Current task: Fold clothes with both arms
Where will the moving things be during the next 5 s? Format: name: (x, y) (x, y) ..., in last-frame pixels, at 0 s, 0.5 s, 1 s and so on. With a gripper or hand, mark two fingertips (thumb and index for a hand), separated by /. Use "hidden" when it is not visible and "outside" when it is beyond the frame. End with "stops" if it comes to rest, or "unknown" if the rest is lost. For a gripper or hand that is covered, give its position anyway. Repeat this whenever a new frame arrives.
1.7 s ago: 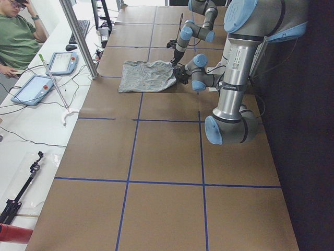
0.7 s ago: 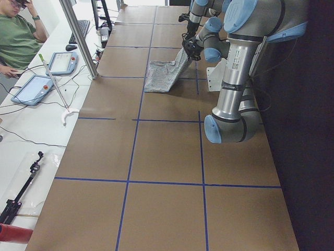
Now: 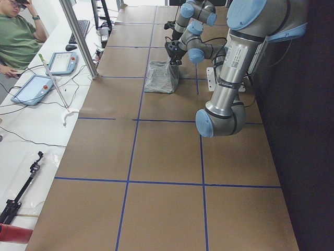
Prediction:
hand on the right: (23, 4)/(21, 1) (25, 4)/(23, 1) (26, 4)/(24, 1) (28, 4)/(26, 1) (31, 4)/(29, 1) stops
robot's left gripper: (169, 65)/(169, 64) (156, 73)/(156, 73) (153, 83)/(153, 83) (152, 85)/(152, 84) (150, 89)/(150, 81) (148, 93)/(149, 83) (148, 93)/(149, 82) (148, 92)/(149, 82) (149, 92)/(150, 81) (150, 90)/(151, 80) (150, 92)/(150, 83)
robot's right gripper: (170, 54)/(171, 54) (159, 63)/(159, 63) (156, 67)/(156, 67) (155, 67)/(156, 67) (151, 66)/(156, 63) (158, 72)/(161, 65) (161, 76)/(162, 68) (155, 75)/(156, 66) (138, 69)/(140, 61) (134, 60)/(136, 53) (139, 55)/(140, 49)

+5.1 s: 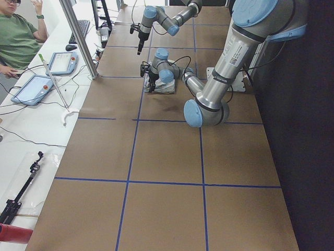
hand on the right: (33, 3)/(31, 1) (32, 4)/(30, 1) (30, 4)/(28, 2) (27, 4)/(24, 2) (23, 5)/(21, 2) (24, 5)/(21, 2) (25, 6)/(22, 2) stops
robot's left gripper: (150, 92)/(150, 83) (150, 91)/(150, 82) (153, 91)/(153, 82) (153, 94)/(154, 85) (141, 98)/(142, 90) (133, 98)/(136, 90) (139, 97)/(144, 88) (136, 114)/(144, 104) (136, 147)/(142, 133) (139, 178)/(144, 160) (149, 192)/(152, 172)
robot's right gripper: (139, 55)/(140, 49) (139, 55)/(141, 49) (139, 55)/(141, 49) (139, 55)/(141, 49) (140, 55)/(141, 49) (140, 55)/(142, 49) (143, 44)/(143, 38) (149, 21)/(148, 16) (161, 17)/(160, 12) (166, 13)/(167, 8) (169, 11)/(170, 7)

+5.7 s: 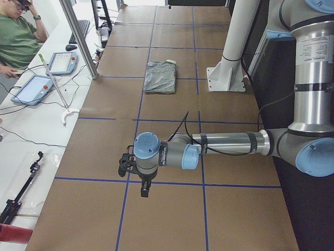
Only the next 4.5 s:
hand on the right: (27, 6)/(25, 2) (27, 6)/(25, 2) (27, 6)/(25, 2) (28, 6)/(27, 2) (34, 6)/(34, 2) (37, 6)/(38, 2) (37, 6)/(37, 2) stops

